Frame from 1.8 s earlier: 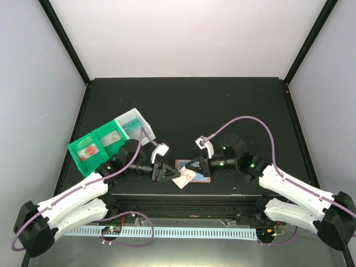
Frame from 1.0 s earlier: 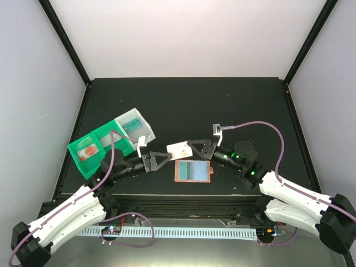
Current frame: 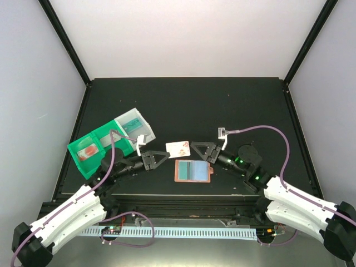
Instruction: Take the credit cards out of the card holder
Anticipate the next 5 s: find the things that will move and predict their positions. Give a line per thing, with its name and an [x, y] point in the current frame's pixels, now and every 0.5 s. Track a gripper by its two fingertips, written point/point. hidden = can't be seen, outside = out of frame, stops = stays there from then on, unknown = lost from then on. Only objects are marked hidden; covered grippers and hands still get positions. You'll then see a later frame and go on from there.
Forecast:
white floral card: [178, 149] [162, 140] [141, 136] [122, 137] [111, 138] stops
robot's left gripper: [169, 154]/[169, 154] [154, 144]/[154, 143] [134, 140]/[134, 140] [115, 141]/[115, 140] [106, 142]/[107, 142] [105, 140]/[106, 140] [105, 137]/[105, 137] [105, 136]/[105, 136] [105, 138]/[105, 137] [103, 139]/[105, 136] [101, 138]/[106, 132]
robot's right gripper: [192, 144]/[195, 145] [195, 152]/[203, 150] [195, 154]/[205, 152] [195, 155]/[206, 153] [194, 155]/[205, 152] [195, 152]/[207, 149] [194, 150]/[207, 146] [196, 150]/[209, 146] [197, 151]/[211, 146] stops

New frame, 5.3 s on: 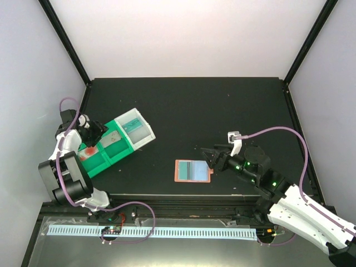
robot's left gripper: [101, 138]/[108, 128] [103, 140]/[115, 126] [128, 143]/[139, 135] [148, 153]/[157, 149] [157, 163]/[168, 160] [153, 166]/[166, 162] [159, 170]/[168, 166] [168, 170]/[175, 166] [174, 171]/[180, 168] stops
robot's right gripper: [201, 150]/[215, 146] [204, 150]/[220, 149] [204, 154]/[216, 154] [197, 161]/[202, 161] [190, 168]/[195, 168] [186, 170]/[191, 170] stops

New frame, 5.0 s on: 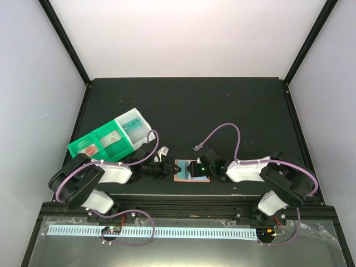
robot's left gripper: [176, 172]/[181, 170] [178, 171]/[181, 169] [182, 169]/[186, 167] [184, 169]/[187, 168] [185, 164]/[185, 164] [182, 164]/[182, 164] [183, 166]/[186, 165] [191, 165]/[196, 165] [184, 166]/[190, 165] [181, 171]/[187, 170] [184, 171]/[187, 170]
robot's right gripper: [187, 169]/[188, 169] [187, 169]/[189, 169] [190, 171]/[191, 171] [191, 171]/[193, 171] [193, 169]/[195, 169] [198, 162]/[202, 162] [204, 165]/[210, 165] [207, 156]/[213, 157] [202, 155]/[207, 155] [198, 161]/[202, 161] [200, 167]/[203, 168]

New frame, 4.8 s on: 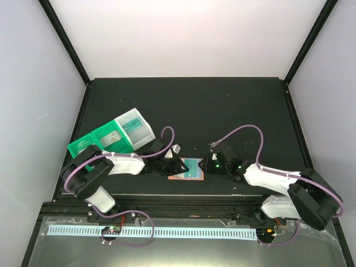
teal VIP card: [191, 169] [191, 169] [192, 169] [190, 168] [188, 168] [185, 166] [182, 166] [178, 166] [181, 168] [181, 163] [179, 154]
robot's left gripper: [183, 171]/[188, 170] [186, 170]/[186, 170] [182, 171]/[187, 170] [183, 172]/[188, 170] [185, 171]/[186, 170] [182, 167]/[182, 167] [180, 167]/[180, 167] [175, 167]/[175, 167] [174, 166]/[174, 166] [178, 173]/[178, 173] [176, 171]/[179, 172]
robot's right gripper: [199, 164]/[202, 165] [200, 167]/[203, 168] [200, 165]/[203, 166] [198, 165]/[200, 166] [196, 167]/[198, 167] [195, 167]/[198, 167] [196, 167]/[198, 167] [195, 159]/[198, 158] [191, 159]/[196, 155] [186, 163]/[190, 158] [184, 164]/[184, 164]

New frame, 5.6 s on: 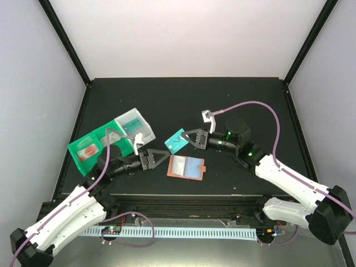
teal VIP card: [177, 141] [178, 137] [179, 134] [175, 132] [159, 127] [138, 125] [129, 124] stops
robot's left gripper: [165, 155]/[169, 153] [170, 149]/[171, 147] [172, 144]/[172, 144] [170, 143]/[171, 143] [155, 137]/[155, 136] [136, 132]/[137, 132] [128, 129]/[128, 129] [128, 130]/[129, 129] [128, 129]/[129, 128] [128, 127]/[128, 127] [126, 126]/[127, 124]
robot's right gripper: [183, 134]/[183, 134] [185, 130]/[185, 130] [186, 129]/[187, 129] [187, 135]/[192, 136] [187, 138]/[201, 139] [190, 140]/[205, 140] stops

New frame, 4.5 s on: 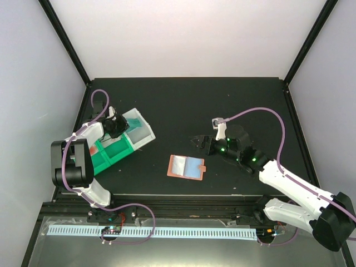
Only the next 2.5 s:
robot's left gripper: [128, 127]/[128, 126] [125, 126]/[128, 123] [121, 126]/[130, 118] [121, 117]/[135, 107] [147, 123]/[161, 124] [145, 126]/[158, 132]
robot's right gripper: [189, 139]/[205, 138] [189, 140]/[204, 139] [190, 142]/[206, 142] [197, 137]/[215, 137] [211, 133]/[230, 134] [219, 131]/[239, 132]

